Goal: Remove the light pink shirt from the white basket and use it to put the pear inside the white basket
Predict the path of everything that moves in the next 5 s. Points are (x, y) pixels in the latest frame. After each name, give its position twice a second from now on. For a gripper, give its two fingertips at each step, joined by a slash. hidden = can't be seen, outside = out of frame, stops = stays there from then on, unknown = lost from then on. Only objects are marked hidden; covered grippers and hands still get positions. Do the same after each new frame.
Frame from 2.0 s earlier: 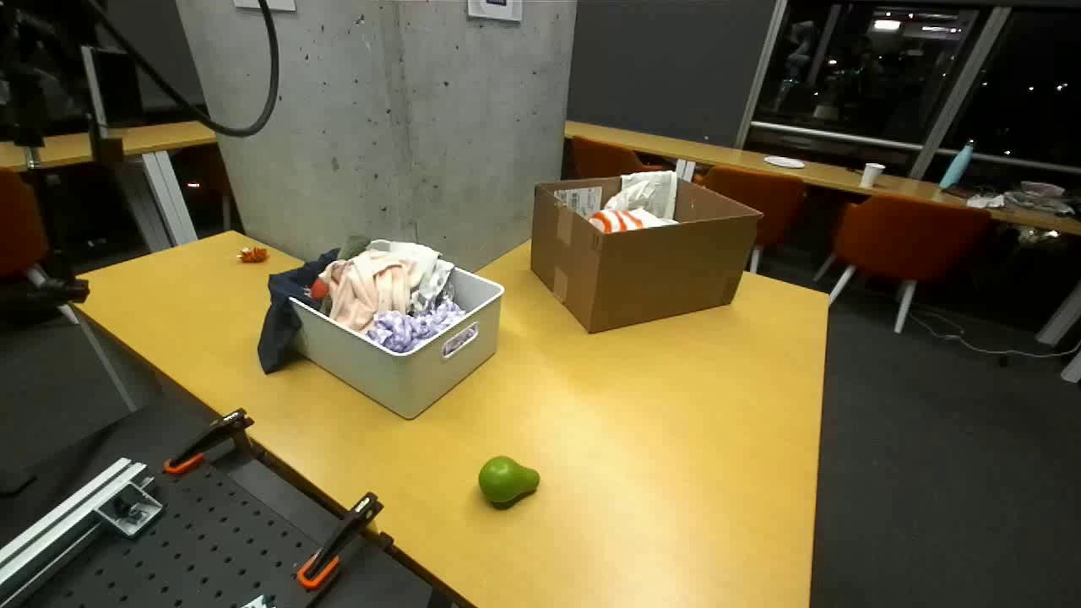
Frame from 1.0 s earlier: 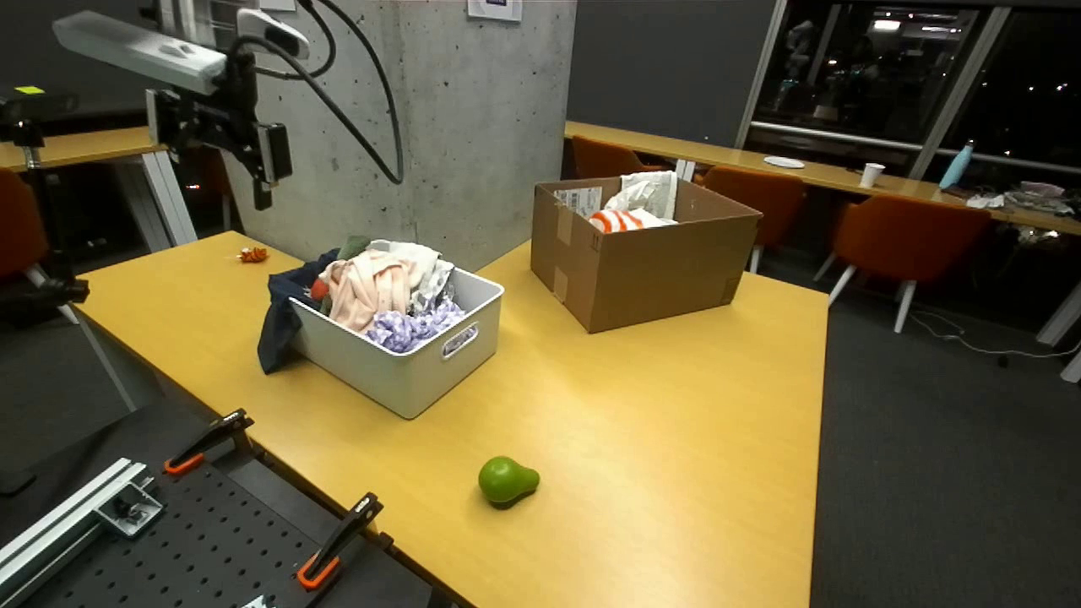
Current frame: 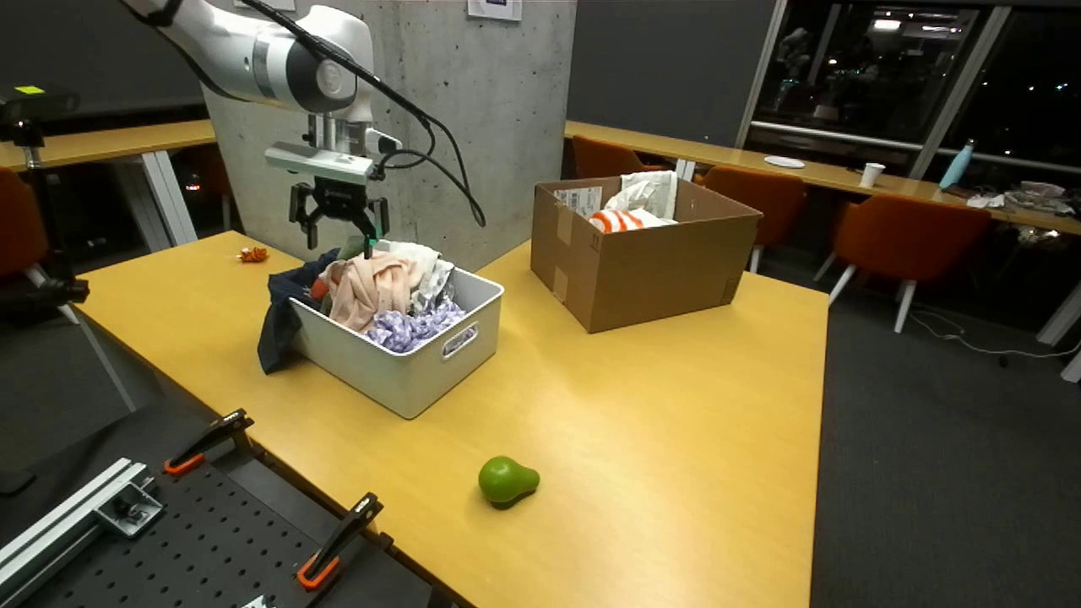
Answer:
light pink shirt: (370, 289) (370, 289) (370, 289) (373, 288) (377, 287) (381, 285) (406, 296) (428, 318) (445, 338) (474, 408) (498, 469)
gripper: (368, 258)/(317, 249) (366, 271)/(318, 263) (364, 275)/(335, 271) (350, 272)/(347, 272) (367, 261)/(366, 261) (394, 235)/(394, 235) (426, 240)/(425, 240) (469, 286)/(468, 285) (508, 327)/(507, 327) (538, 378)/(536, 377) (544, 413)/(543, 412)

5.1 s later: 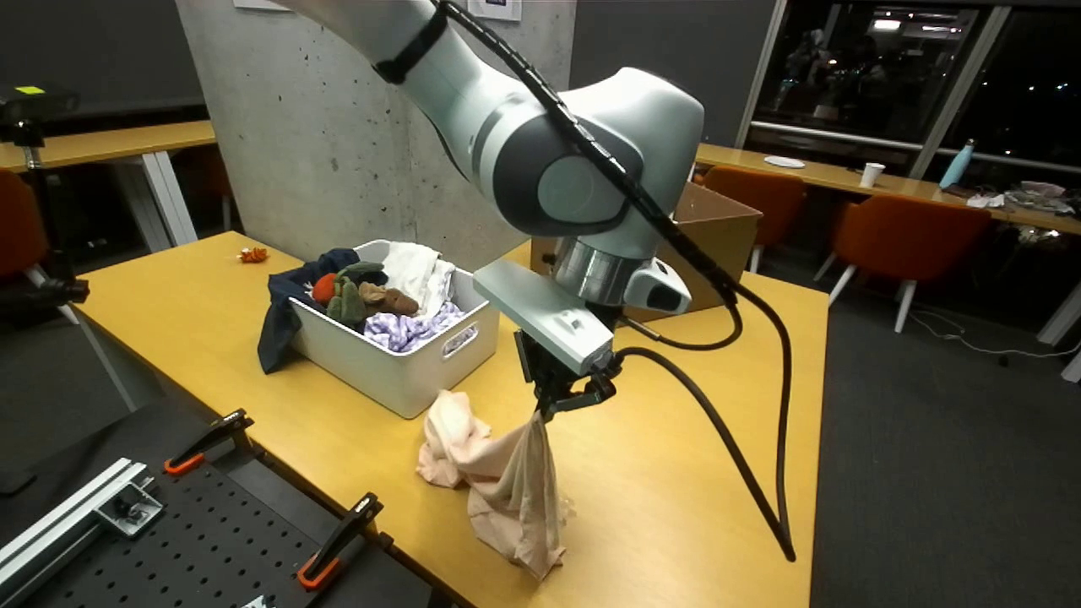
gripper: (544, 423)/(543, 422) (562, 425)/(562, 424) (568, 398)/(567, 397) (567, 381)/(559, 375) (575, 395)/(544, 369) (533, 448)/(495, 405) (507, 502)/(474, 452) (507, 506)/(479, 458) (516, 497)/(489, 453) (527, 485)/(498, 448) (529, 478)/(498, 446)

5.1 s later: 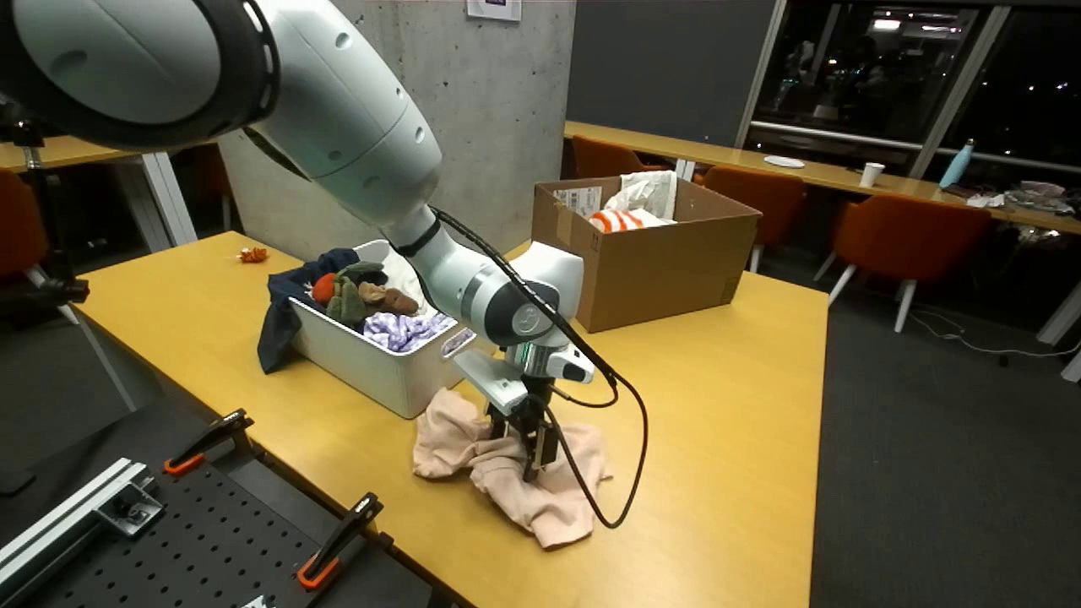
gripper: (529, 478)/(498, 446) (526, 476)/(494, 447) (518, 476)/(502, 461) (520, 475)/(515, 470) (551, 476)/(527, 453) (535, 457)/(501, 425) (474, 491)/(445, 455) (454, 538)/(429, 492) (453, 569)/(429, 520) (476, 598)/(451, 546) (506, 576)/(479, 530)

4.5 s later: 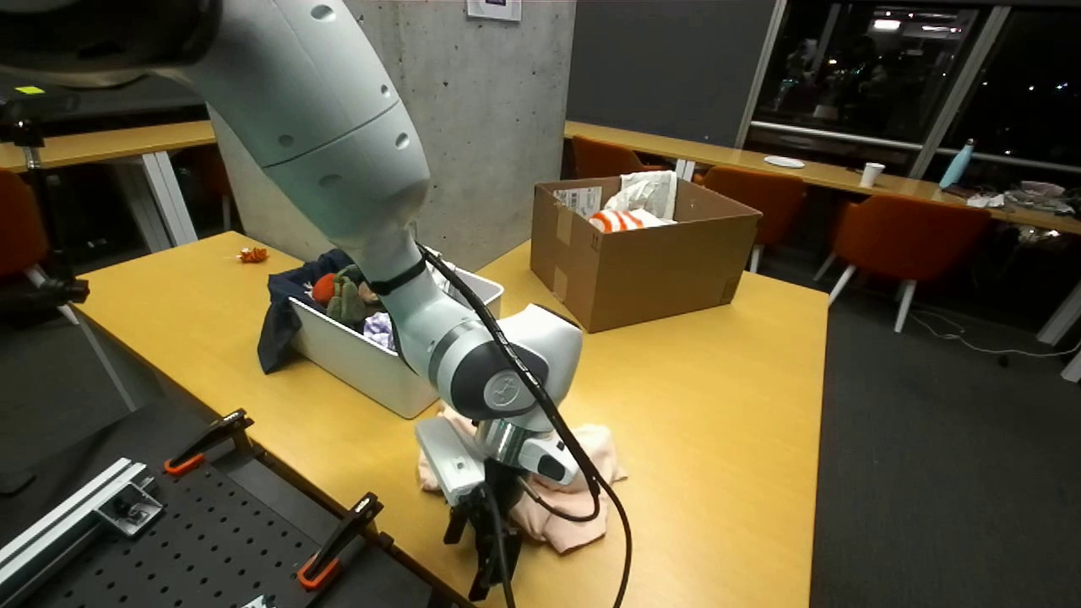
light pink shirt: (520, 473) (524, 471) (527, 467) (533, 453) (542, 431) stops
green pear: hidden hidden (524, 499) (533, 489) (537, 472) (532, 450) (530, 448) stops
gripper: (478, 597)/(453, 546) (508, 574)/(480, 528) (527, 550)/(497, 509) (543, 526)/(513, 489) (564, 483)/(532, 454) (562, 458)/(530, 432) (561, 451)/(529, 423) (573, 413)/(539, 386) (545, 402)/(514, 377) (557, 425)/(526, 398) (556, 429)/(541, 415)

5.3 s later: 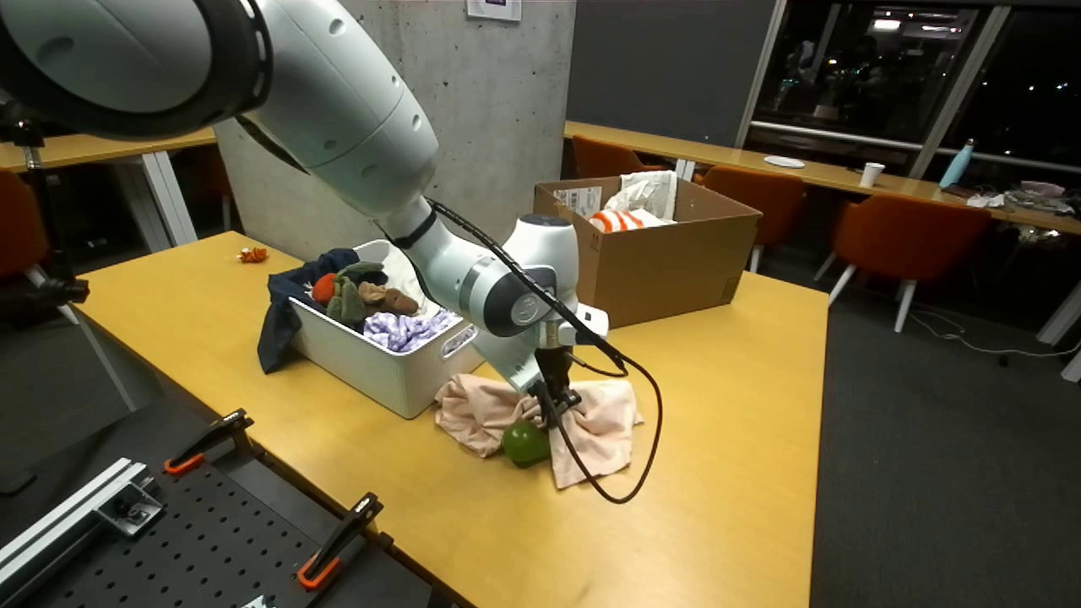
light pink shirt: (542, 424) (544, 425) (544, 421) (539, 416) (543, 420) (547, 424) (554, 421) (548, 463) (547, 490) stops
green pear: (527, 443) (530, 445) (530, 461) (534, 471) (532, 462) (535, 474) (537, 478) (537, 478) hidden hidden hidden
gripper: (554, 425)/(548, 420) (563, 426)/(561, 425) (562, 412)/(560, 411) (555, 397)/(553, 395) (565, 386)/(563, 385) (564, 376)/(562, 375) (553, 369)/(551, 368) (553, 392)/(548, 386) (547, 429)/(525, 402) (529, 455)/(503, 416) (550, 477)/(522, 439)

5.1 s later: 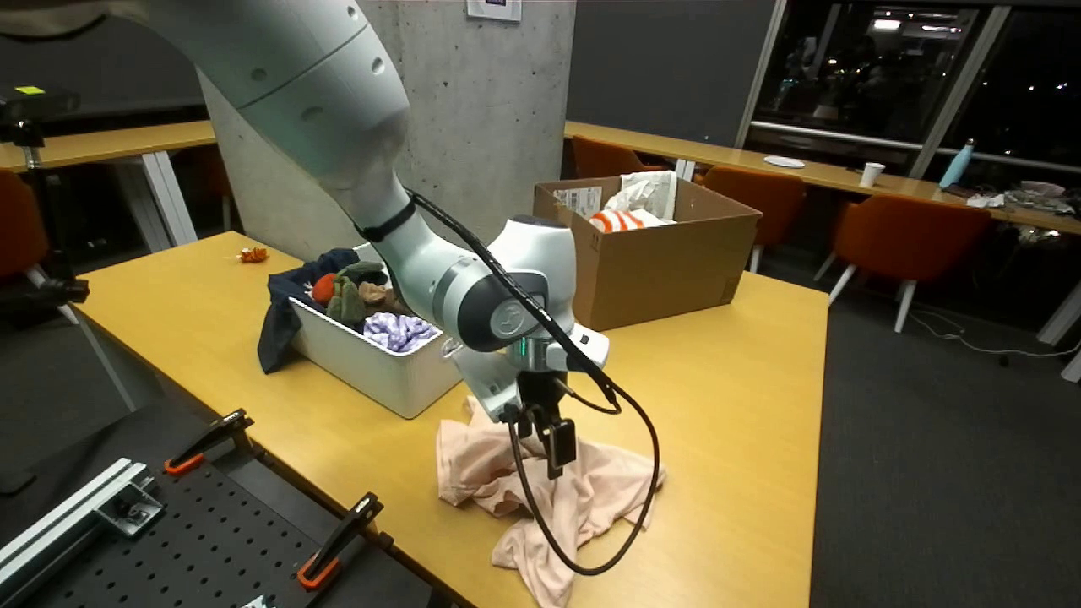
light pink shirt: (547, 490) (547, 490) (547, 491) (559, 476) (583, 410) (521, 313) (458, 270) (416, 260) (413, 284) stops
gripper: (555, 475)/(526, 438) (554, 500)/(526, 463) (556, 504)/(533, 474) (573, 475)/(549, 447) (598, 370)/(568, 351) (531, 263)/(503, 256) (459, 222)/(429, 217) (415, 206)/(379, 197) (418, 274)/(382, 263) (424, 296)/(389, 285) (443, 251)/(398, 239)

